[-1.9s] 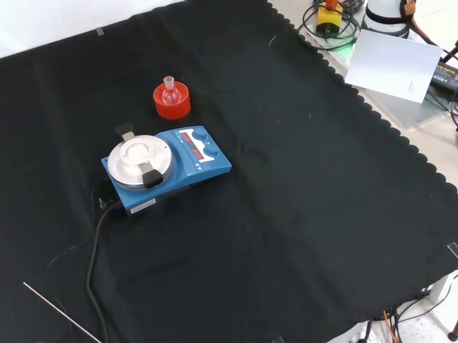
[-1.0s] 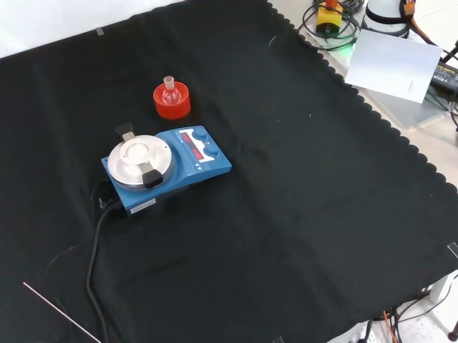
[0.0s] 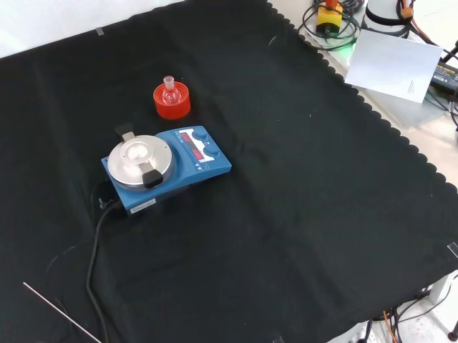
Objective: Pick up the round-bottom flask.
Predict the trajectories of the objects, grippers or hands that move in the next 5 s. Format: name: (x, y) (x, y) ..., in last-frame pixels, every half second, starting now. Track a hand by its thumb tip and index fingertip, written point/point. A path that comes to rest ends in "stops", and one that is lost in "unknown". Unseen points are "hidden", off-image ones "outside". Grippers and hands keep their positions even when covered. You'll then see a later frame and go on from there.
white five-fingered robot hand: outside (186, 32)/(151, 25) (170, 51)/(135, 43) (164, 66)/(131, 57) (167, 69)/(135, 61) (173, 77)/(141, 69) (175, 83)/(144, 76) (176, 86)/(147, 80) (176, 86)/(150, 81) (175, 86)/(154, 81) (174, 86)/(158, 81)

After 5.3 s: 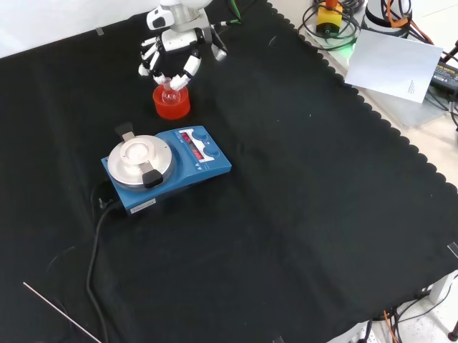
white five-fingered robot hand: (174, 86)/(161, 81) (173, 82)/(165, 77) (176, 84)/(158, 79) (179, 89)/(152, 84) (179, 93)/(153, 88) (182, 98)/(156, 94) (182, 100)/(158, 97) (182, 102)/(161, 100) (182, 103)/(163, 102) (181, 101)/(164, 99) (180, 95)/(164, 93)

